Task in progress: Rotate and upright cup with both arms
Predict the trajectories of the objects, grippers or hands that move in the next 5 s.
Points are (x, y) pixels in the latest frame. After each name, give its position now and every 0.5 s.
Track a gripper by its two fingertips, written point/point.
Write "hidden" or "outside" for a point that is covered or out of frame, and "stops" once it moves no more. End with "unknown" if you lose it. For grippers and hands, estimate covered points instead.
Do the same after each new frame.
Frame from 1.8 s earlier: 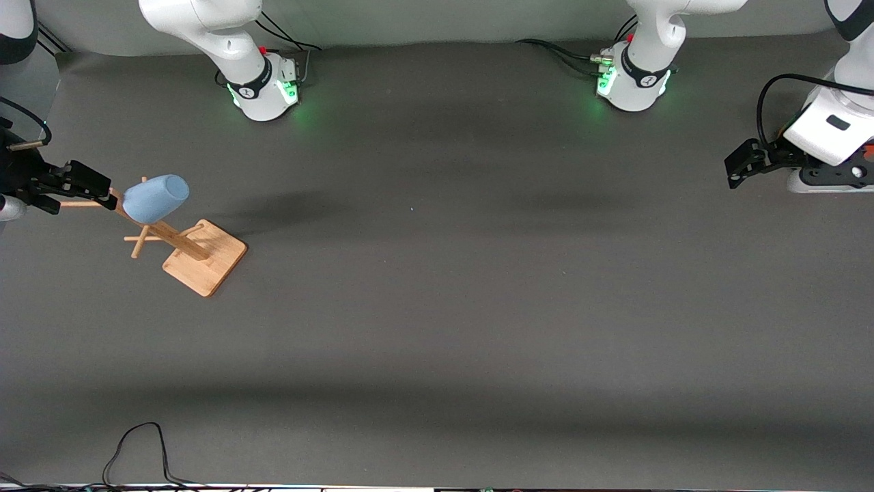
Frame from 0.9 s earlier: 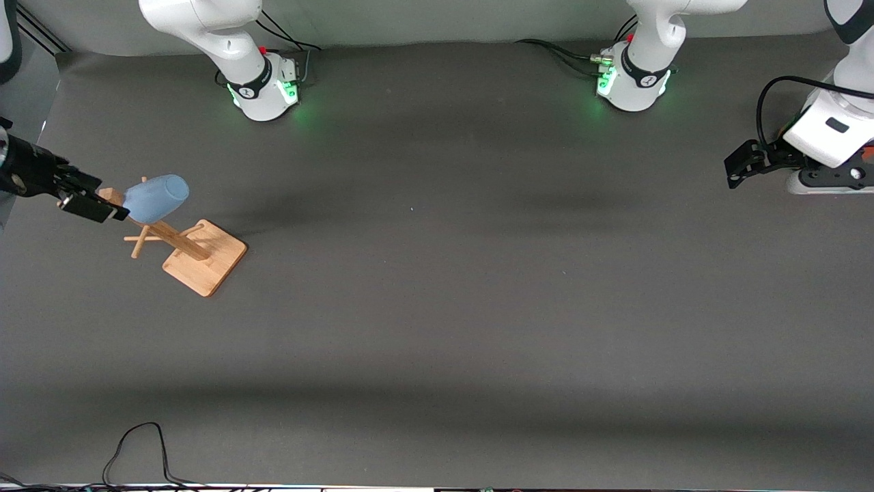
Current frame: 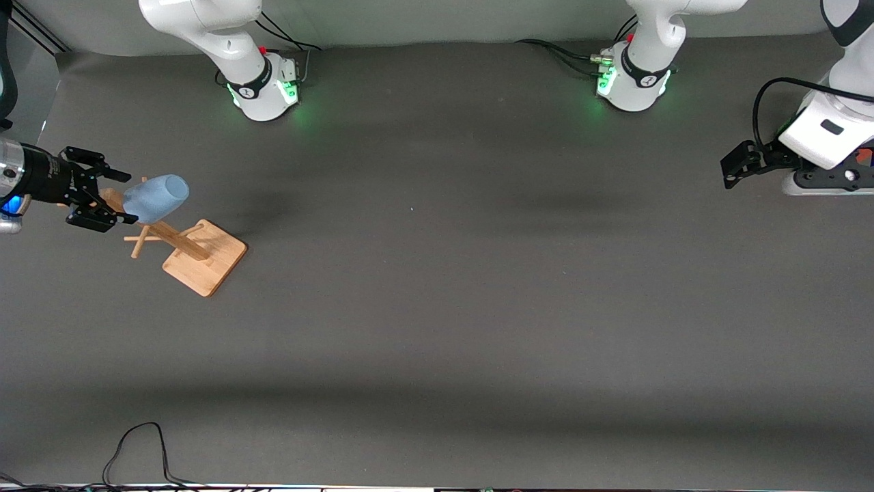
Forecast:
light blue cup: (156, 198) (156, 198) (156, 198) (162, 198) (164, 198) (158, 197) (158, 197) (158, 198) (152, 196) (183, 193) (242, 188)
robot's left gripper: (728, 184)/(786, 183) (727, 184)/(784, 183) (729, 179)/(787, 178) (703, 187)/(759, 189) (684, 193)/(739, 196) (690, 193)/(746, 196) (692, 192)/(748, 195) (694, 188)/(751, 191) stops
robot's right gripper: (130, 180)/(137, 219) (144, 177)/(151, 216) (152, 179)/(158, 214) (157, 181)/(163, 210) (157, 181)/(164, 210) (153, 177)/(161, 215) (154, 180)/(162, 217) (160, 184)/(167, 217) (157, 185)/(163, 215) (148, 178)/(153, 209) (186, 174)/(190, 207)

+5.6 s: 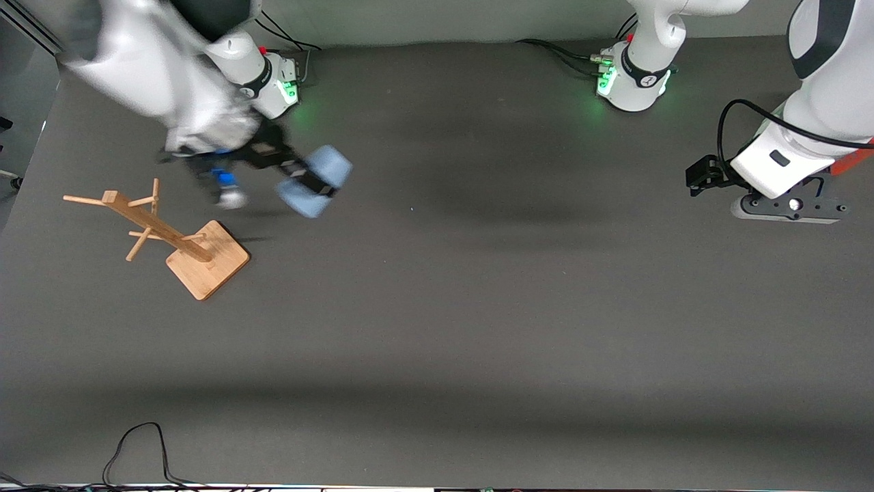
light blue cup: (314, 182) (420, 188) (466, 217) (464, 217) (464, 220) (463, 220) (463, 220) (464, 223) stops
robot's left gripper: (694, 191)/(751, 194) (697, 193)/(754, 196) (694, 199)/(751, 201) (688, 208)/(743, 211) (683, 211)/(737, 214) (632, 225)/(683, 228) (487, 249)/(532, 242) (434, 237)/(469, 238) (444, 235)/(472, 242) (451, 237)/(474, 245) (463, 241)/(469, 244)
robot's right gripper: (312, 172)/(335, 192) (414, 179)/(442, 198) (460, 205)/(473, 232) (462, 204)/(470, 230) (462, 207)/(474, 239) (384, 221)/(412, 254) (230, 238)/(270, 260) (118, 230)/(169, 235) (108, 230)/(157, 232) (94, 233)/(141, 232) (103, 233)/(151, 231)

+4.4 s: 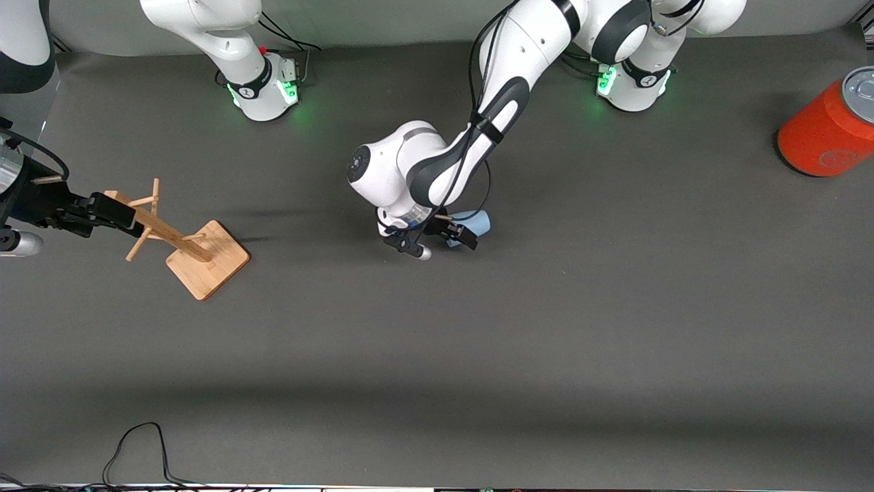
light blue cup: (466, 227) (468, 228) (473, 224) (479, 233) (467, 255) (454, 273) (456, 273) (459, 273) (460, 270) stops
robot's left gripper: (449, 236)/(473, 245) (462, 241)/(469, 244) (468, 239)/(469, 239) (474, 247)/(475, 247) (473, 268)/(475, 268) (470, 284)/(472, 284) (480, 281)/(481, 281) (475, 277)/(476, 277) (459, 277)/(488, 275) (457, 279)/(499, 273) (508, 285)/(557, 282)
robot's right gripper: (92, 232)/(139, 232) (103, 233)/(150, 231) (103, 232)/(151, 231) (105, 231)/(152, 229) (96, 229)/(146, 228) (77, 222)/(131, 221) (93, 212)/(146, 211) (108, 211)/(158, 209) stops

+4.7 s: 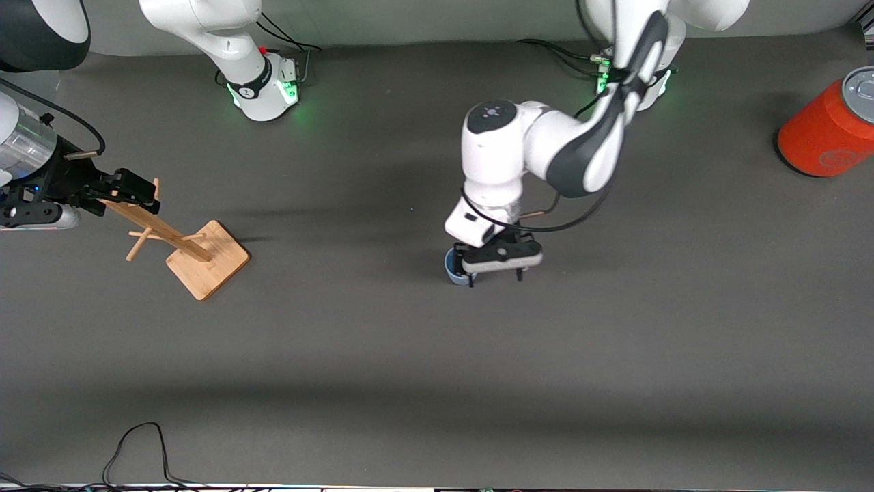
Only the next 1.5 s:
robot's left gripper: (472, 284)/(517, 278) (568, 275)/(621, 274) (690, 242)/(749, 237) (765, 214)/(826, 209)

